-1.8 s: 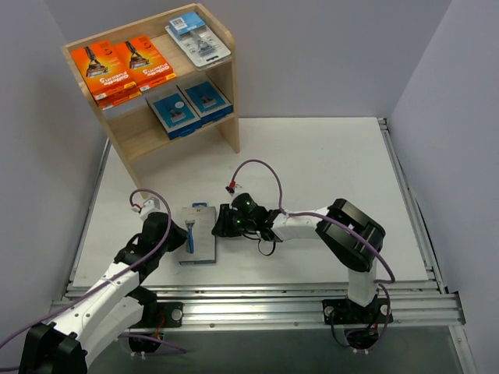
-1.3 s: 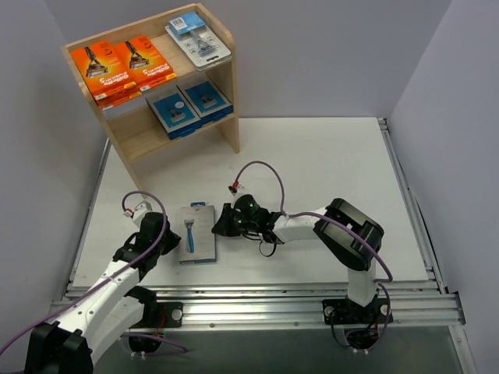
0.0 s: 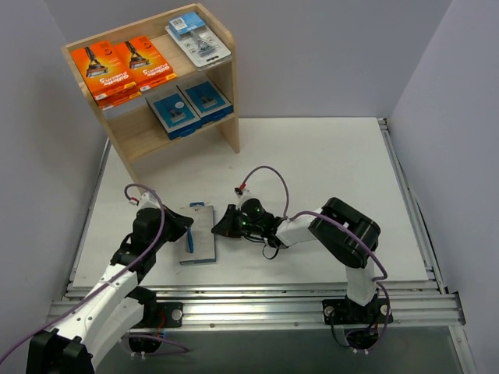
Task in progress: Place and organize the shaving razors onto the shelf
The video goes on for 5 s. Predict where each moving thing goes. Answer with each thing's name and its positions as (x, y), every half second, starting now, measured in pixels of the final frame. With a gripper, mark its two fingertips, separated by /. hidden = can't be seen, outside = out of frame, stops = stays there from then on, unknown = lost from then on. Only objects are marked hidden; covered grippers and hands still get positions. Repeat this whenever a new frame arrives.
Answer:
blue and grey razor box: (197, 235) (206, 229) (211, 228) (207, 230) (199, 231) (199, 231) (199, 231) (199, 231) (199, 232) (201, 234) (204, 237)
robot's left gripper: (191, 219)/(191, 219) (190, 215)/(190, 215) (184, 215)/(184, 215) (182, 215)/(182, 215) (182, 219)/(186, 217) (186, 236)/(190, 234) (188, 246)/(192, 243) (188, 251)/(192, 249) stops
robot's right gripper: (214, 231)/(216, 231) (218, 233)/(219, 233) (225, 238)/(227, 239) (228, 241)/(237, 243) (247, 238)/(264, 239) (223, 204)/(237, 202) (222, 196)/(233, 196) (214, 196)/(220, 197) (209, 204)/(214, 205) (209, 207)/(212, 208) (218, 215)/(221, 216)

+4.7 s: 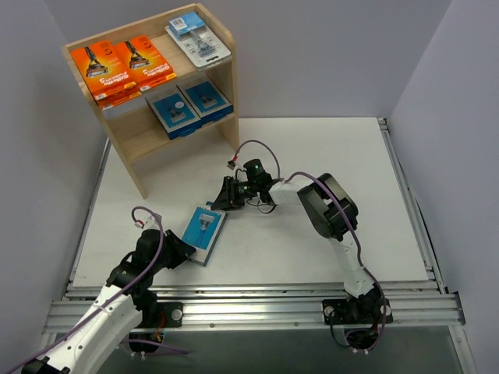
blue and grey razor box: (201, 235) (206, 240) (211, 245) (210, 243) (209, 241) (207, 245) (206, 252) (204, 254) (203, 254) stops
robot's left gripper: (190, 252)/(194, 249) (193, 252)/(196, 250) (198, 249)/(201, 247) (202, 240)/(204, 239) (212, 226)/(215, 225) (217, 224)/(220, 223) (210, 213)/(213, 212) (193, 215)/(199, 214) (188, 215)/(195, 214) (182, 216)/(191, 215) (178, 219)/(187, 217)
robot's right gripper: (212, 210)/(215, 210) (223, 219)/(226, 220) (230, 228)/(234, 229) (237, 235)/(240, 237) (239, 237)/(242, 238) (231, 248)/(235, 249) (237, 255)/(242, 257) (240, 258)/(244, 261) (239, 249)/(243, 251) (234, 248)/(237, 250) (231, 252)/(232, 252)

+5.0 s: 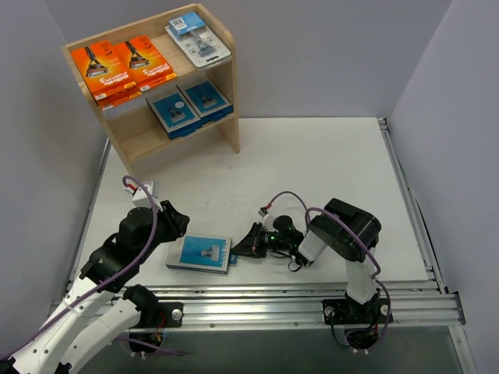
blue and grey razor box: (200, 253) (199, 252) (191, 232) (182, 203) (167, 177) (156, 155) (154, 140) (149, 132) (148, 134) (149, 134) (154, 126)
robot's left gripper: (178, 219)/(187, 217) (152, 203)/(164, 202) (105, 207)/(129, 203) (90, 218)/(122, 208) (82, 222)/(115, 209) (84, 222)/(117, 211) (89, 220)/(122, 211) (93, 219)/(126, 212) stops
robot's right gripper: (231, 252)/(232, 252) (231, 251)/(231, 252) (210, 222)/(211, 222) (192, 195)/(192, 195) (176, 171)/(177, 171) (165, 147)/(165, 147) (164, 137)/(165, 137) (159, 126)/(159, 127) (157, 128)/(157, 128) (157, 125)/(157, 125) (166, 117)/(166, 118)

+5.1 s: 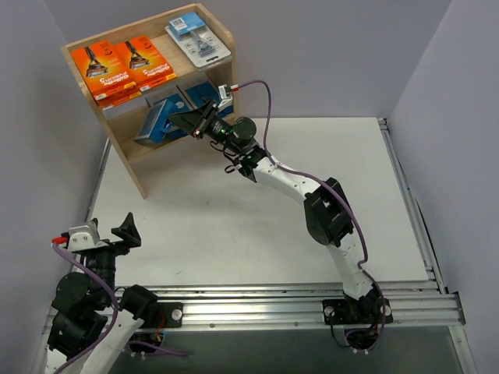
blue and grey razor box: (156, 123) (149, 129) (146, 132) (142, 136) (140, 138) (140, 139) (139, 138) (137, 136) (138, 134) (139, 132) (139, 130)
robot's right gripper: (167, 117)/(167, 117) (166, 127)/(166, 127) (161, 143)/(162, 144) (157, 151)/(159, 152) (156, 153)/(157, 154) (156, 157)/(156, 157) (154, 156)/(155, 157) (152, 155)/(153, 155) (154, 153)/(154, 153) stops

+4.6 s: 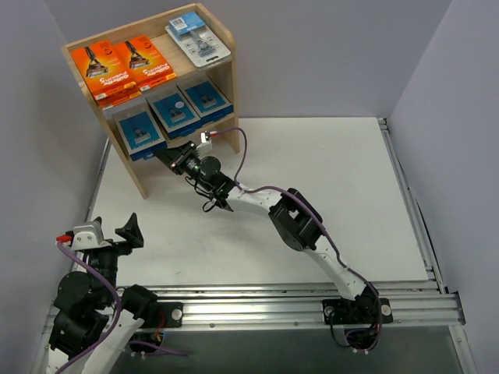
robot's right gripper: (154, 151)/(154, 151) (153, 149)/(153, 149) (153, 148)/(153, 149) (155, 146)/(156, 147) (157, 144)/(158, 145) (157, 143)/(158, 144) (157, 143)/(158, 144) (157, 143)/(158, 144) (159, 141)/(161, 144) (160, 141)/(162, 145) (168, 158)/(178, 167)

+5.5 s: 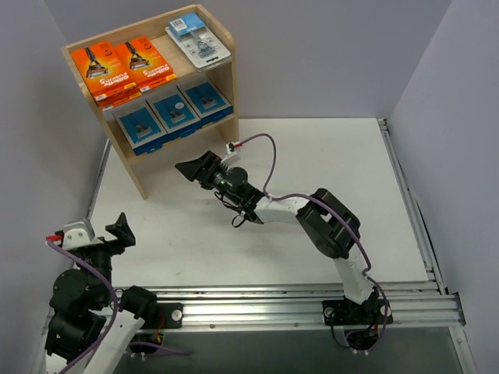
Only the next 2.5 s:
robot's left gripper: (89, 219)/(123, 212) (106, 204)/(139, 198) (138, 180)/(169, 181) (147, 191)/(177, 195) (147, 191)/(176, 196) (143, 191)/(173, 195)
robot's right gripper: (176, 164)/(190, 171) (219, 185)/(243, 182) (281, 166)/(309, 166) (301, 173)/(331, 174) (301, 176)/(332, 178) (302, 176)/(333, 179)

